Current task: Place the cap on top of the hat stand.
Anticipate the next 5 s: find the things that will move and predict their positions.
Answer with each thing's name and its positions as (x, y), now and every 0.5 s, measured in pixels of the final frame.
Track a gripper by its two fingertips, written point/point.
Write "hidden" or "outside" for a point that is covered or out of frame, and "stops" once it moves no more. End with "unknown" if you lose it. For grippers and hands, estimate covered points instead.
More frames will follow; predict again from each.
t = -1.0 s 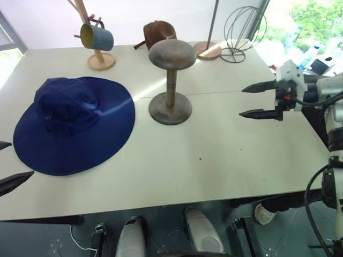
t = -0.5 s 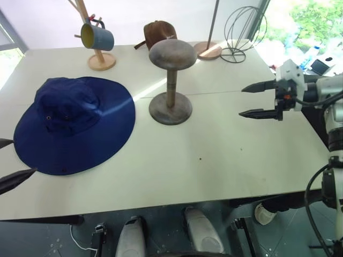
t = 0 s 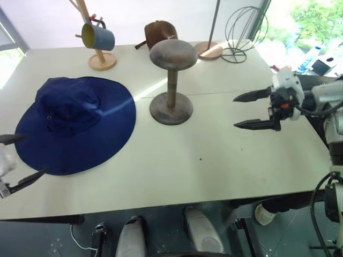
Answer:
blue wide-brim hat: (74, 125) (77, 125) (86, 121) (94, 113) (95, 105) (109, 80) (130, 48) (150, 28) (189, 44) (179, 70) (176, 90)
left gripper: (27, 137)/(47, 170) (67, 158)/(80, 183) (77, 147)/(85, 166) (82, 127)/(90, 145) (89, 123)/(91, 129) (92, 89)/(93, 92) (98, 35)/(99, 37) (113, 4)/(114, 7) (143, 26)/(144, 29) (147, 71)/(148, 74) (148, 109)/(148, 112)
right gripper: (233, 101)/(233, 125) (220, 130)/(224, 160) (224, 125)/(224, 154) (225, 120)/(224, 150) (227, 110)/(224, 138) (236, 98)/(229, 127) (248, 85)/(238, 113) (269, 72)/(254, 100) (298, 72)/(279, 99) (306, 68)/(287, 95) (300, 66)/(281, 93)

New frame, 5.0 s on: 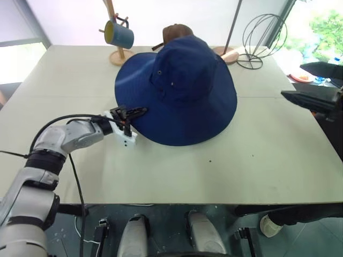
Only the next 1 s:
blue wide-brim hat: (176, 90) (176, 92) (184, 94)
left gripper: (148, 109)/(148, 112) (147, 93)/(147, 95) (133, 94)/(136, 122)
right gripper: (300, 66)/(281, 93) (285, 80)/(270, 106) (280, 80)/(266, 105)

